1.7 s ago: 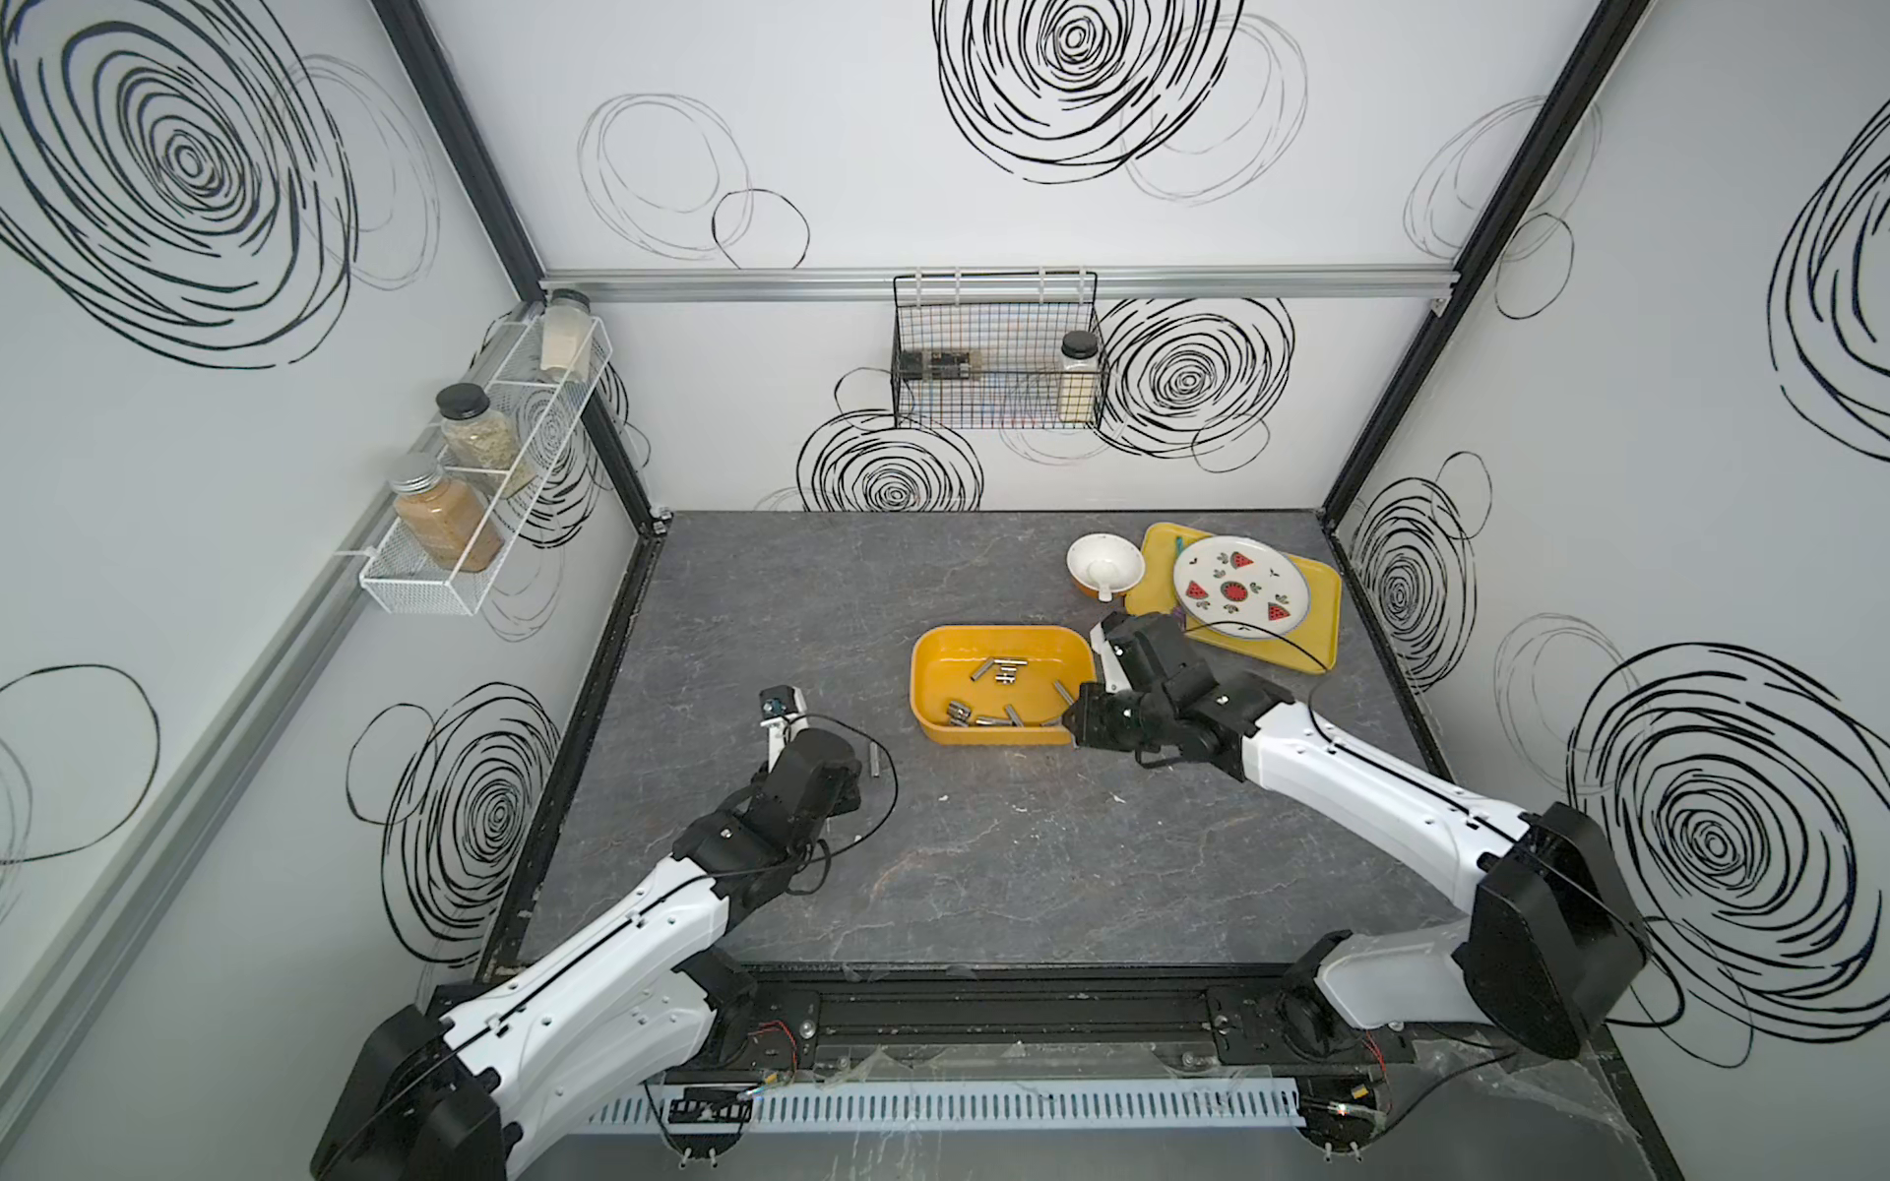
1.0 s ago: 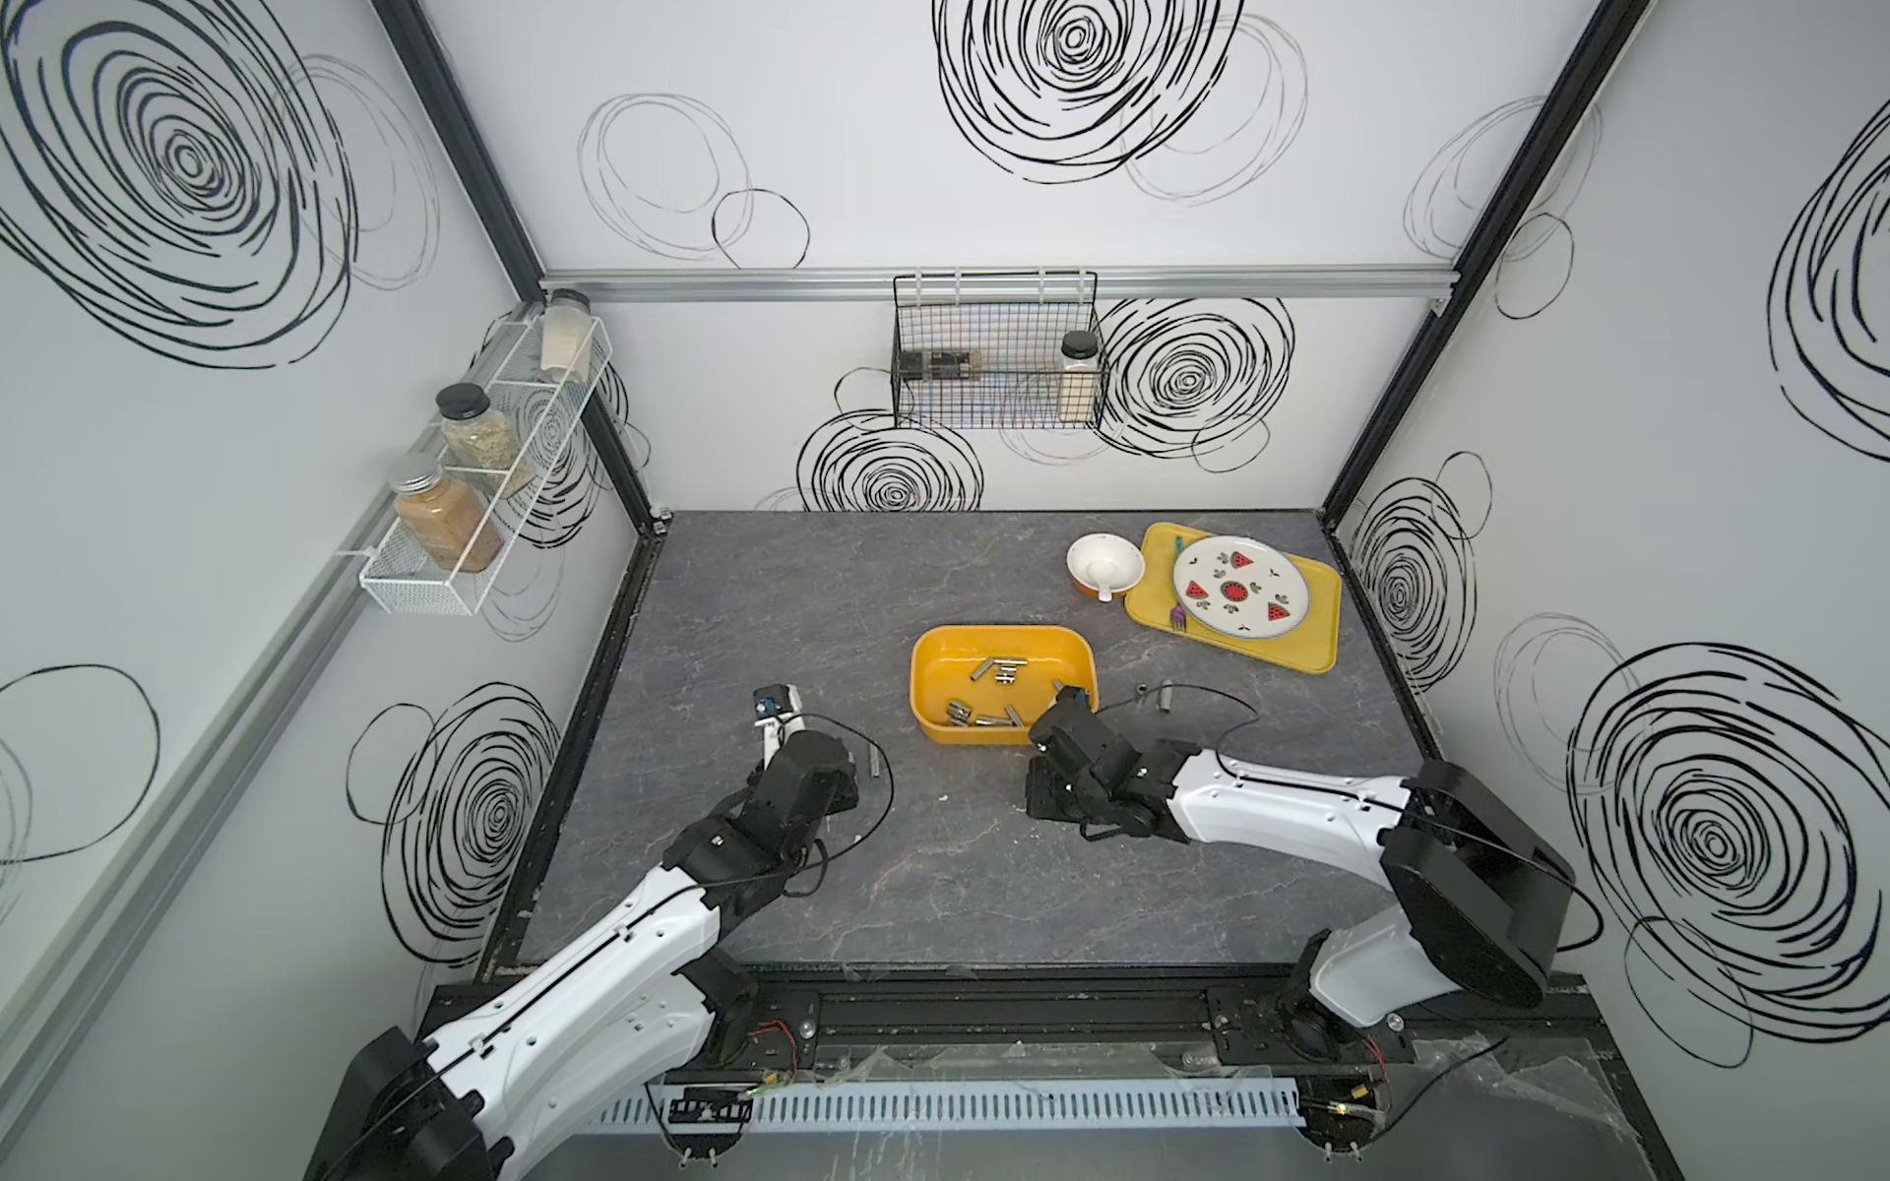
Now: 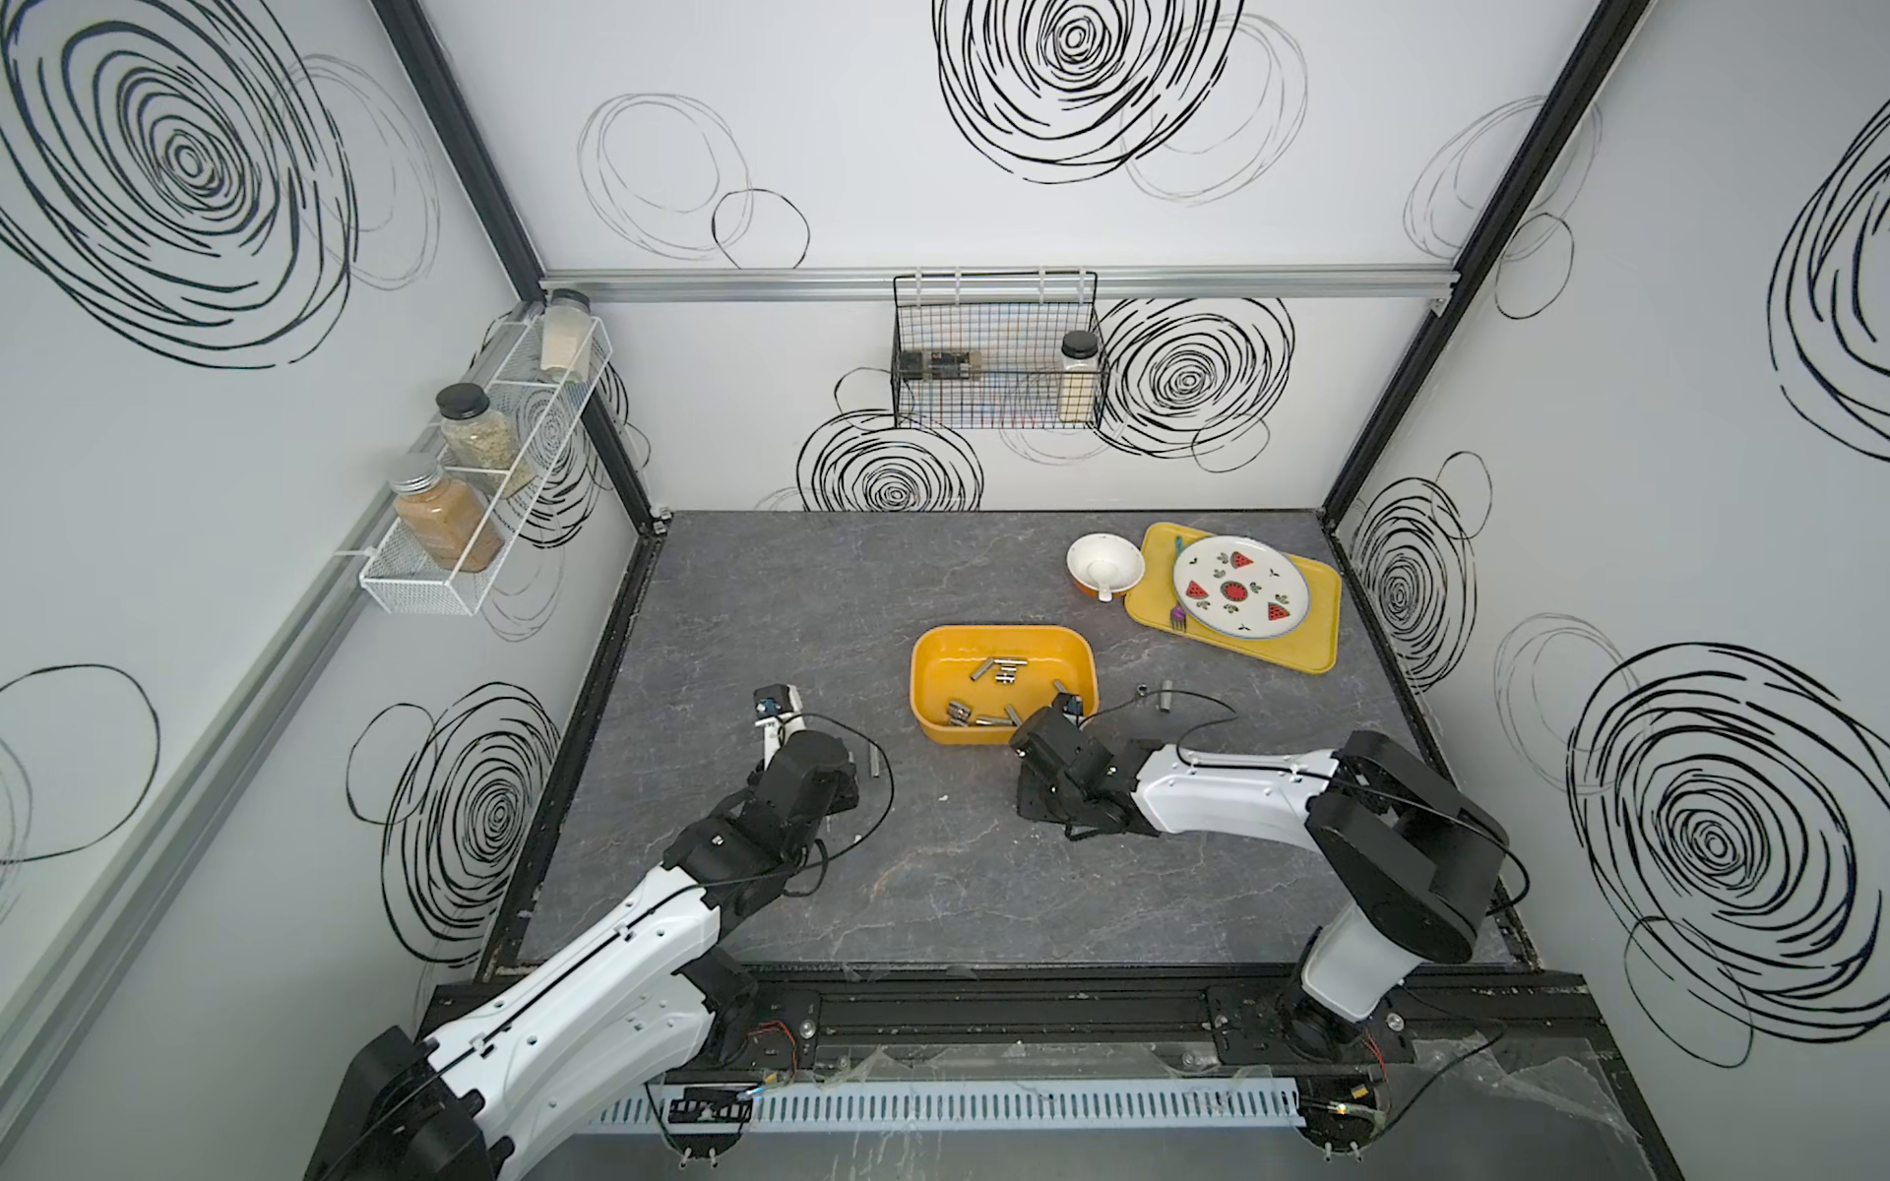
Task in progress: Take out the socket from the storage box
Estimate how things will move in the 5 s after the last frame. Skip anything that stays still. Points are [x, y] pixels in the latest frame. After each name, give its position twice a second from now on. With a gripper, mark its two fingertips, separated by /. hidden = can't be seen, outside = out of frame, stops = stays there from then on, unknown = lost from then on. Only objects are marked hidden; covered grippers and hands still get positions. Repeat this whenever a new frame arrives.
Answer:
robot's left gripper: [802, 753]/[841, 744] [802, 753]/[841, 744] [798, 753]/[838, 743] [710, 772]/[773, 723] [802, 725]/[859, 701] [960, 650]/[1003, 652] [966, 659]/[997, 663] [973, 667]/[997, 672] [980, 662]/[990, 663] stops
robot's right gripper: [1029, 793]/[1042, 795] [1027, 793]/[1041, 795] [1029, 779]/[1048, 781] [1083, 718]/[1160, 722] [1101, 741]/[1175, 747] [1093, 769]/[1160, 770] [1083, 791]/[1147, 789] [1073, 786]/[1137, 784] stops

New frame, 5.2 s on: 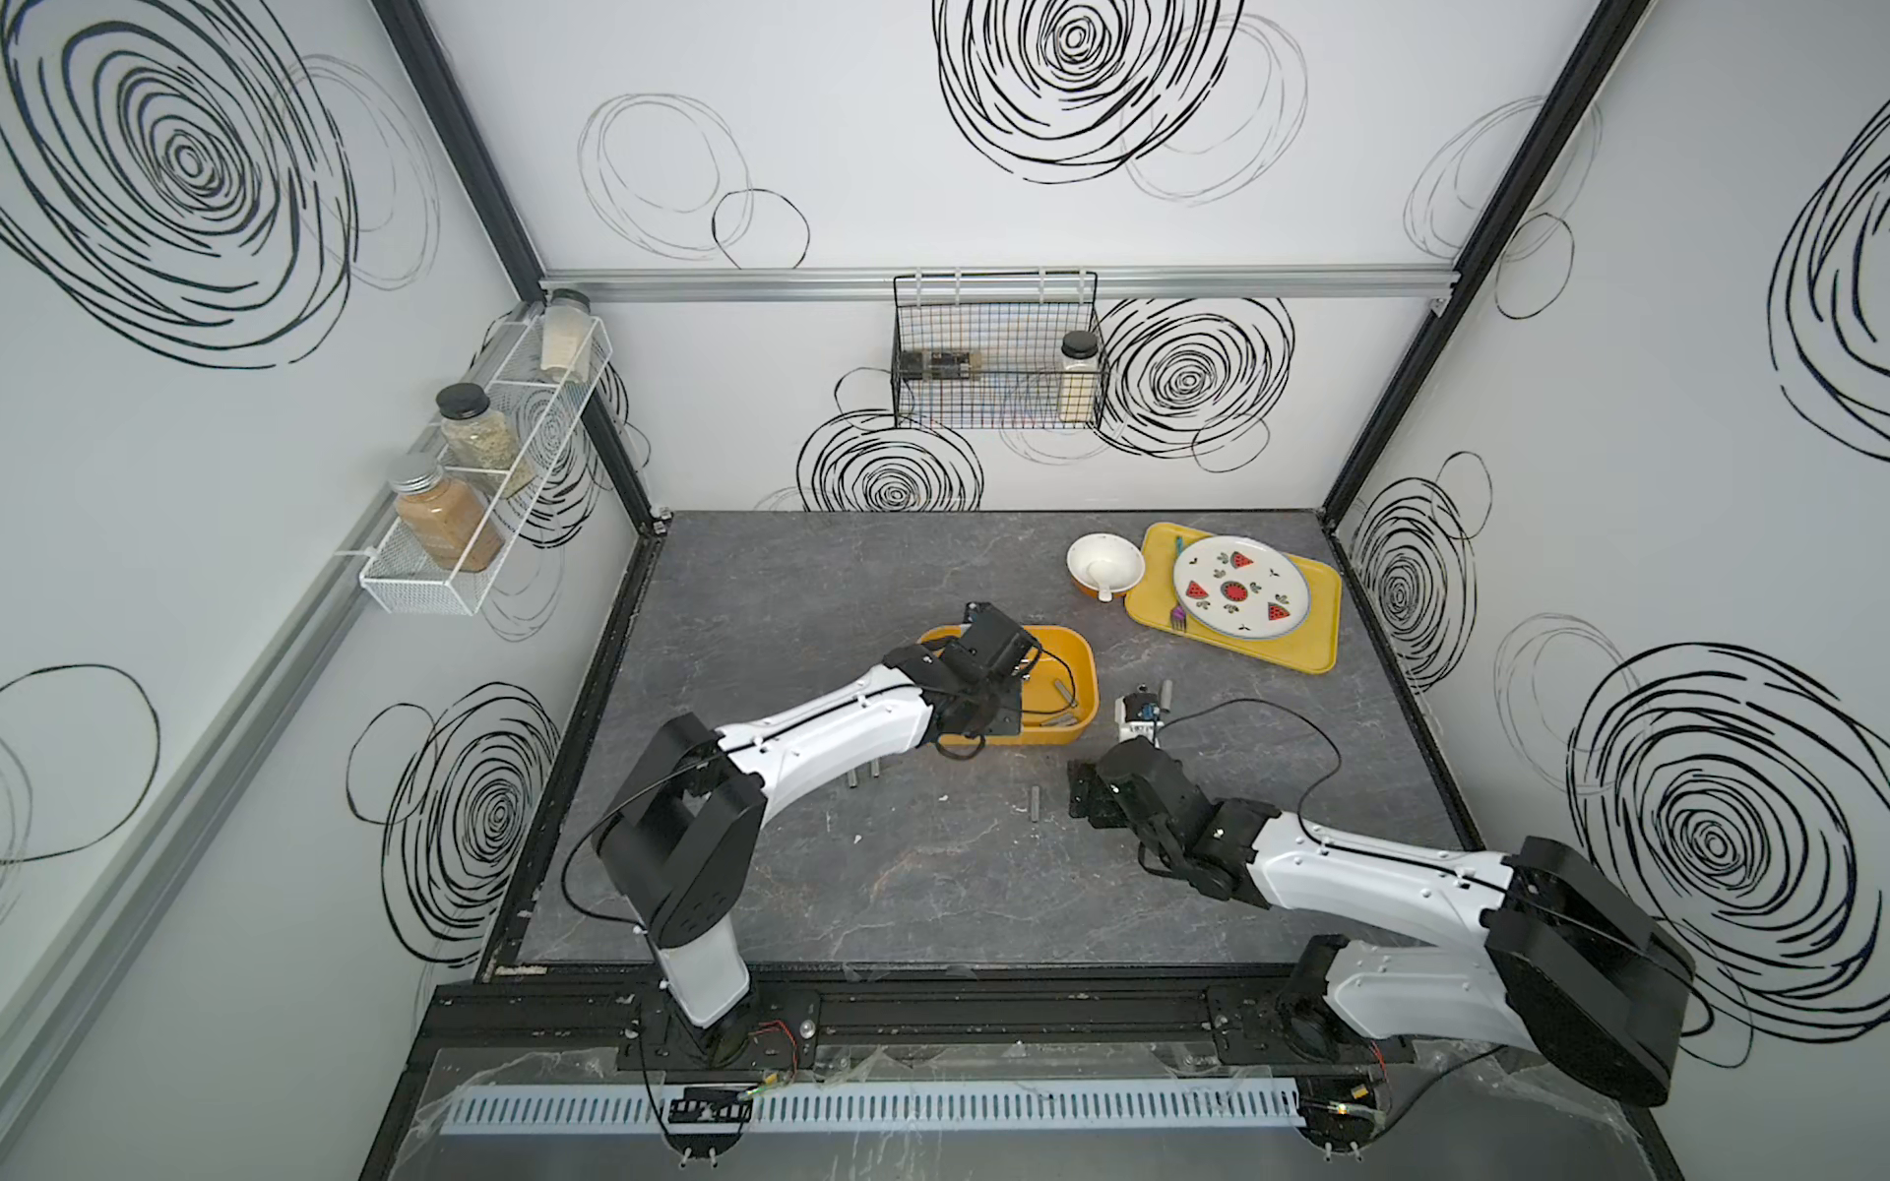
robot's left gripper: [986, 706]/[998, 706] [1003, 782]/[1015, 782] [1004, 793]/[1015, 793] [1012, 791]/[1023, 791] [1009, 790]/[1026, 791] [1008, 783]/[1031, 783] [968, 746]/[1000, 746] [862, 765]/[896, 760] [824, 780]/[864, 774] stops
robot's right gripper: [1071, 768]/[1134, 767] [1104, 756]/[1167, 763] [1111, 762]/[1173, 769] [1110, 767]/[1173, 774] [1110, 770]/[1173, 777] [1109, 771]/[1172, 777] [1093, 767]/[1154, 765] [989, 659]/[1048, 647] [983, 650]/[1033, 641] [1001, 673]/[1042, 666] [1008, 677]/[1034, 674]

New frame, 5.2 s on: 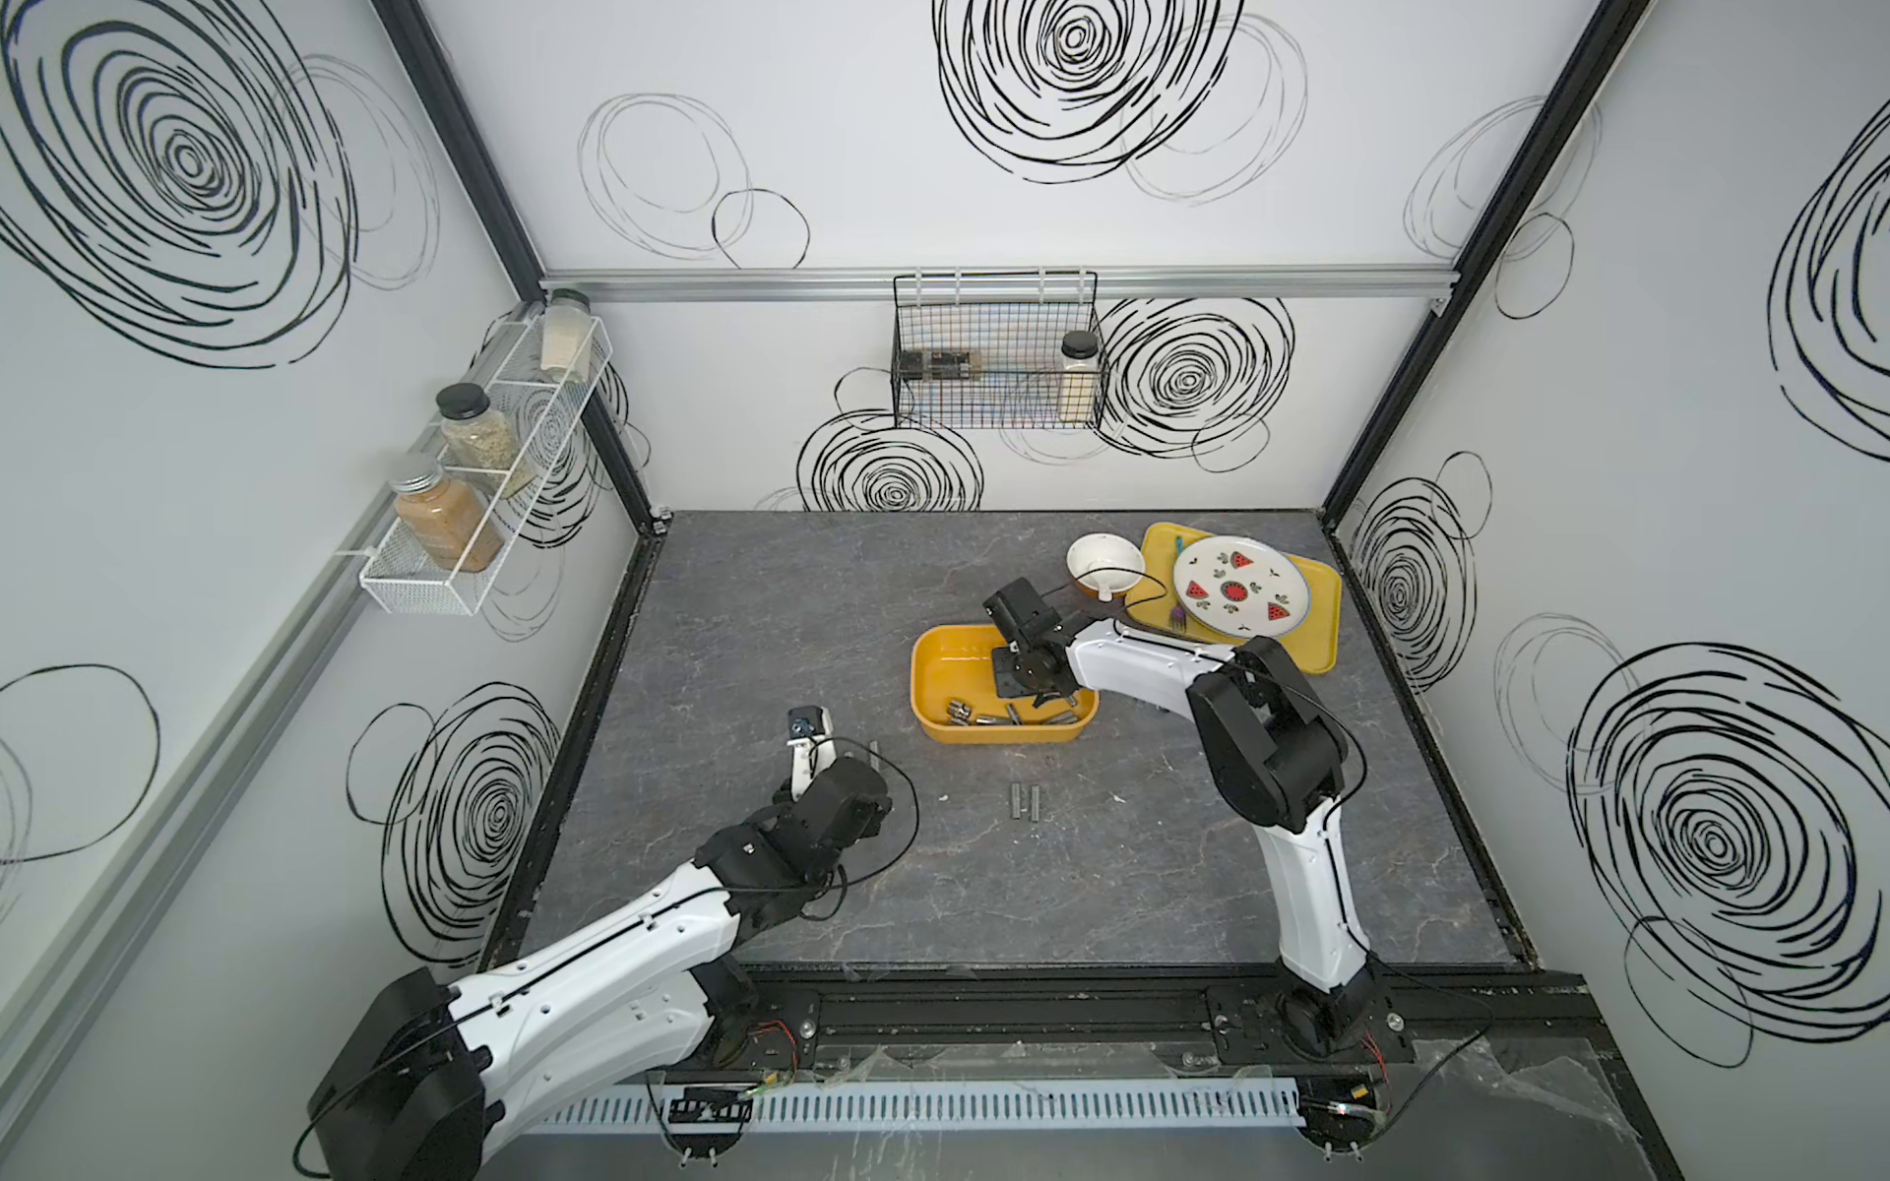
robot's left gripper: [822, 776]/[862, 769] [822, 776]/[862, 769] [822, 776]/[862, 769] [822, 776]/[861, 769] [821, 777]/[861, 770] [821, 777]/[861, 770] [821, 777]/[861, 770] [822, 778]/[861, 771] [841, 764]/[881, 758] [975, 663]/[1018, 659] [1010, 674]/[1050, 673]
robot's right gripper: [1011, 677]/[1028, 675] [1010, 675]/[1027, 673] [1015, 657]/[1033, 656] [1134, 656]/[1152, 659] [1195, 696]/[1214, 702] [1186, 708]/[1205, 715] [1178, 705]/[1210, 716] [1178, 704]/[1210, 714] [1183, 668]/[1216, 682] [1165, 692]/[1199, 704] [1155, 695]/[1187, 706]

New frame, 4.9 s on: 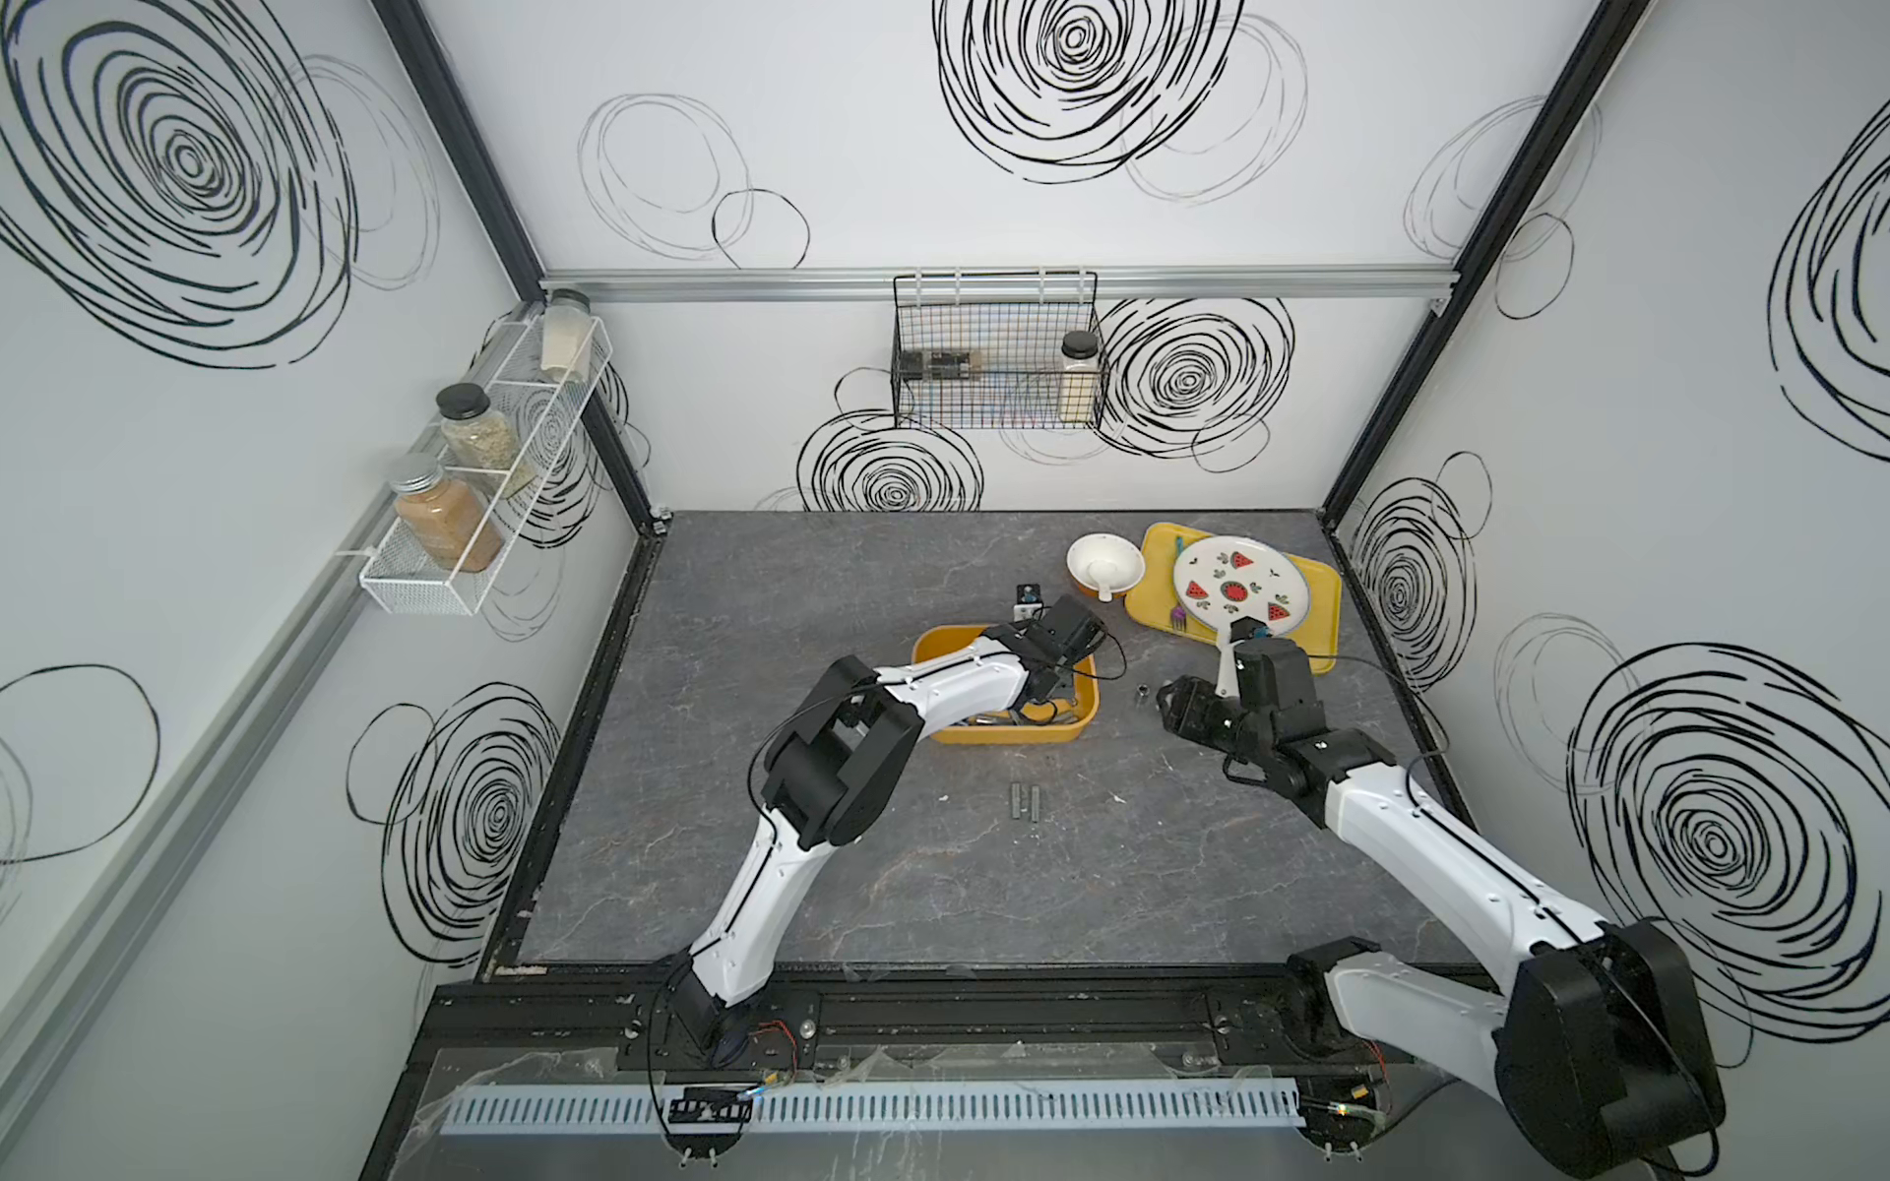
robot's left gripper: [1015, 672]/[1056, 671] [1006, 669]/[1046, 667] [1011, 664]/[1036, 663] [1013, 666]/[1029, 666] [953, 650]/[970, 648] [828, 729]/[846, 723] [804, 774]/[821, 767] [811, 778]/[833, 769] [811, 779]/[836, 769] [817, 757]/[845, 745] [834, 724]/[869, 715]
robot's right gripper: [1156, 696]/[1189, 707] [1150, 696]/[1183, 707] [1149, 699]/[1182, 709] [1149, 700]/[1181, 711] [1147, 699]/[1179, 709] [1144, 703]/[1175, 713] [1142, 704]/[1174, 715] [1141, 707]/[1172, 717] [1141, 707]/[1172, 717] [1128, 697]/[1160, 705] [1025, 653]/[1053, 648]

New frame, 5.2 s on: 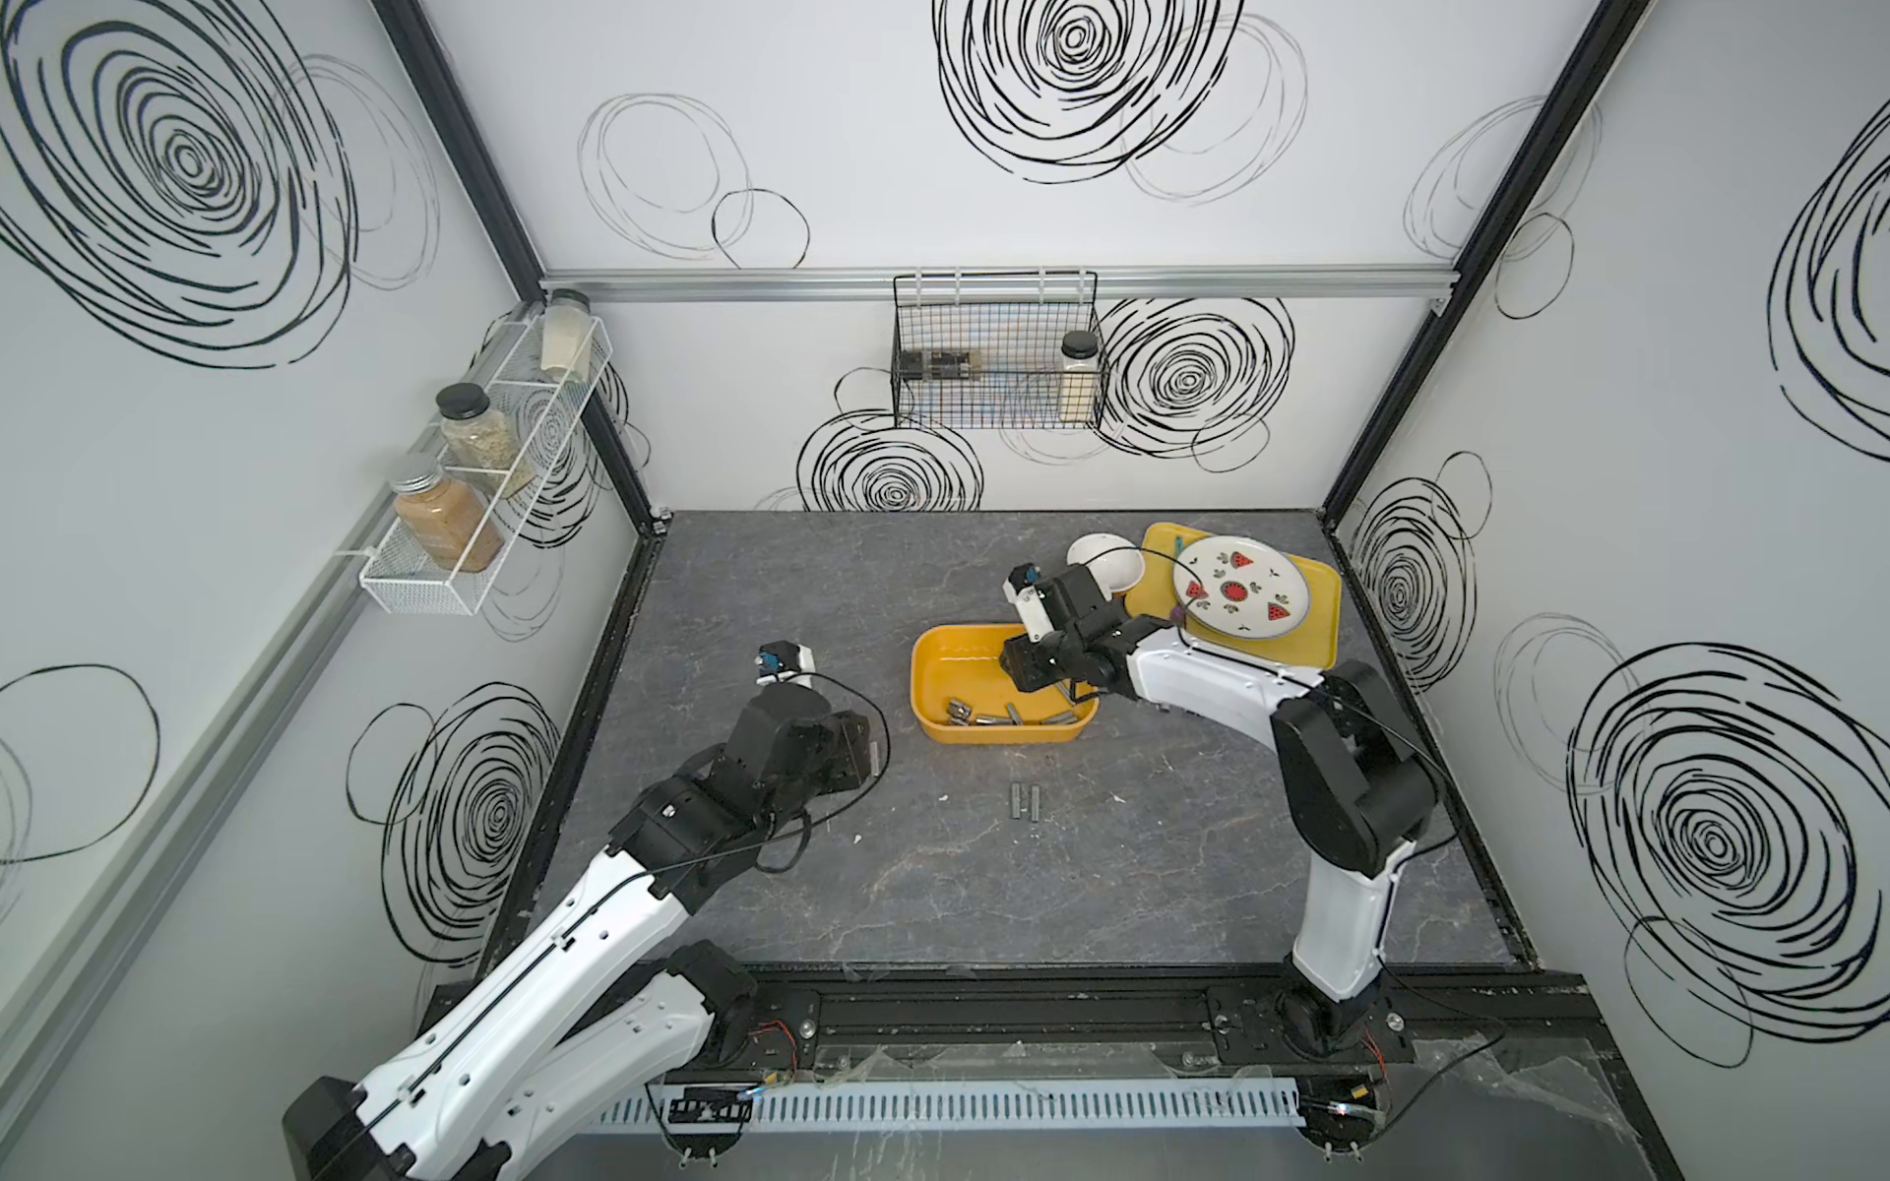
robot's right gripper: [1004, 660]/[1031, 651] [990, 650]/[1014, 635] [994, 657]/[1014, 641] [988, 658]/[1007, 645] [991, 651]/[1011, 638] [985, 665]/[1006, 653] [998, 656]/[1007, 652] [999, 633]/[1006, 632] [1041, 693]/[1048, 693] [1068, 789]/[1075, 789] [1053, 798]/[1060, 798]

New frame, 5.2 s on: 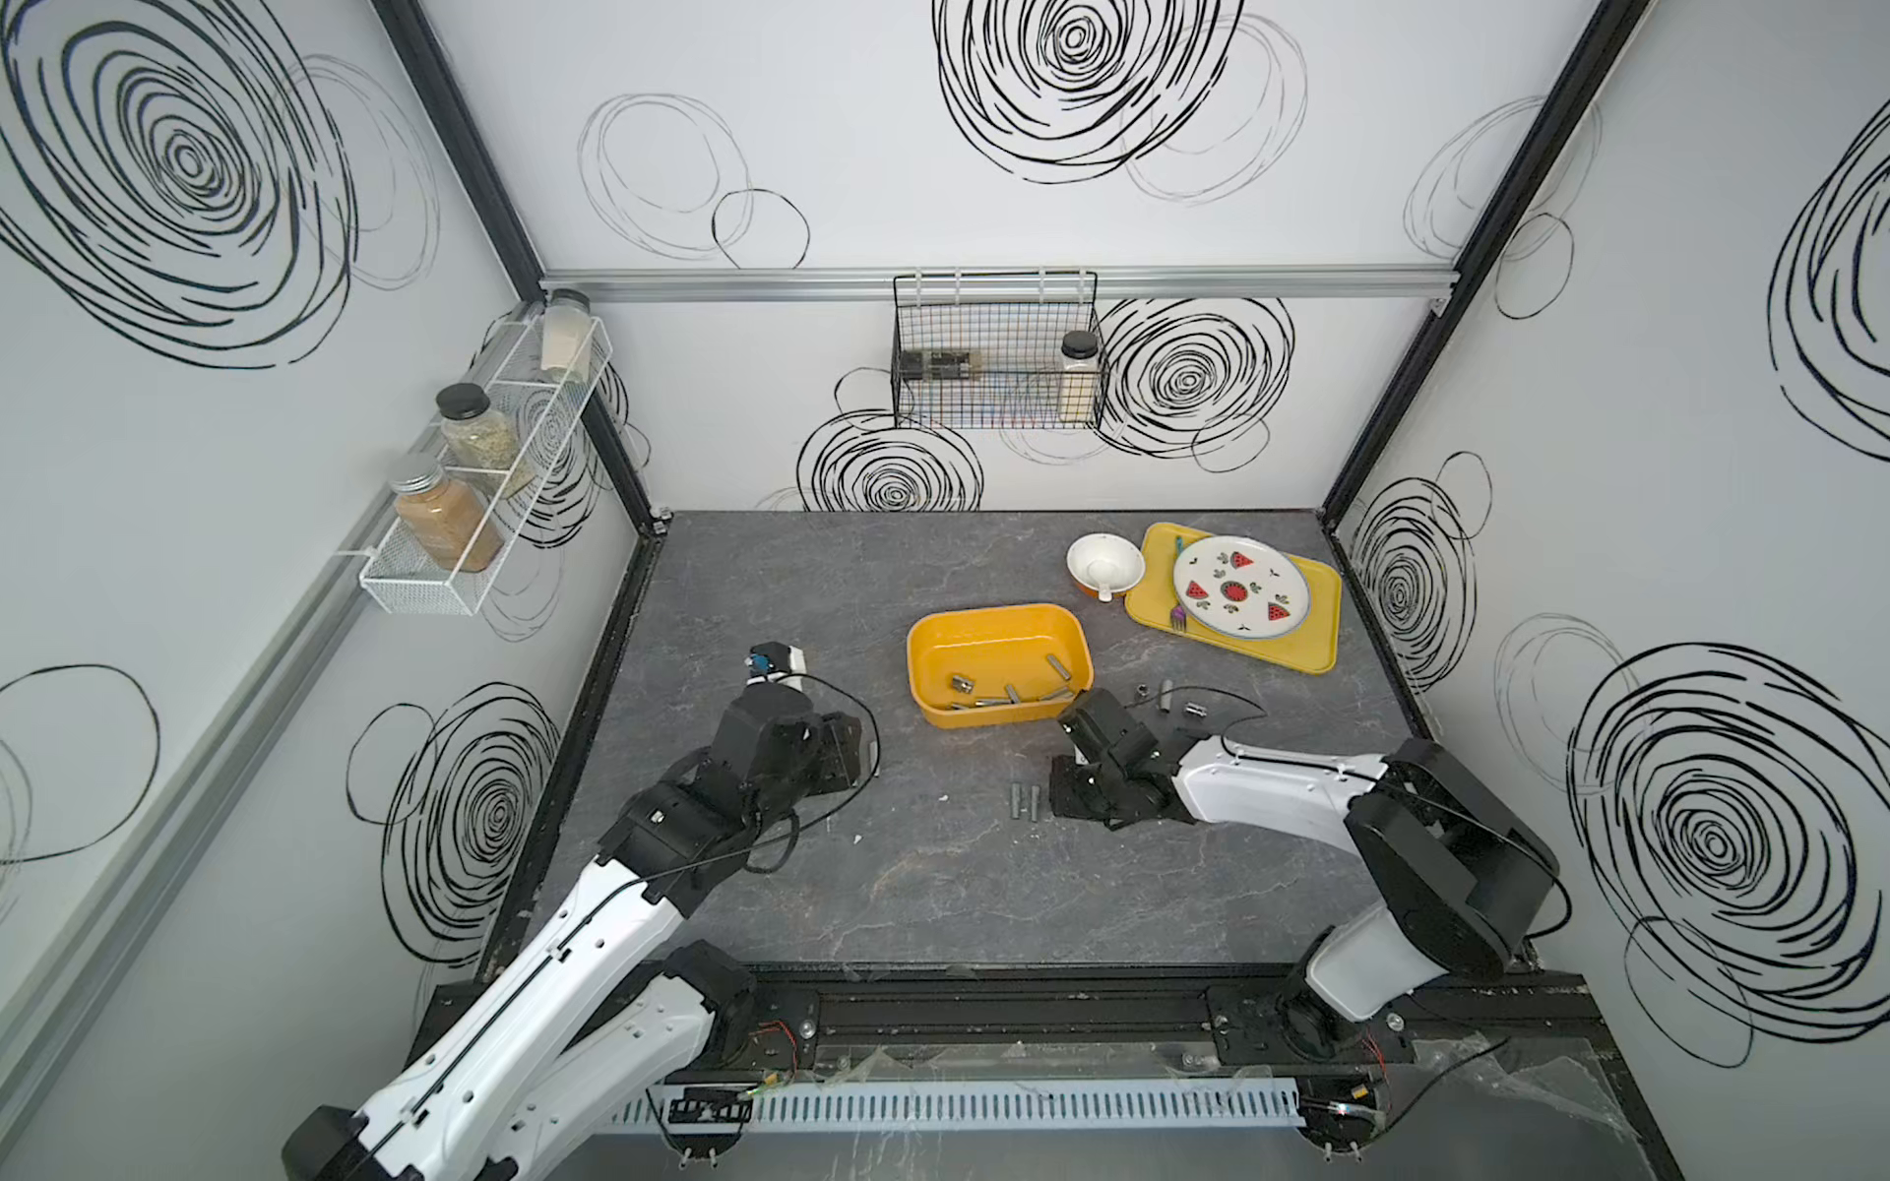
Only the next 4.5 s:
yellow storage box: [998, 664] [998, 664] [998, 664] [998, 664] [998, 664] [999, 668] [999, 677] [987, 688] stops
robot's left gripper: [818, 732]/[858, 725] [819, 733]/[859, 726] [820, 734]/[860, 726] [860, 718]/[899, 709] [903, 697]/[935, 691] [912, 695]/[929, 691] [913, 697]/[921, 696] [895, 696]/[902, 695] stops
robot's right gripper: [1052, 797]/[1061, 798] [1048, 795]/[1062, 797] [1042, 783]/[1061, 785] [1062, 742]/[1087, 740] [1076, 748]/[1100, 745] [1077, 751]/[1101, 747] [1077, 751]/[1101, 747] [1079, 739]/[1103, 736] stops

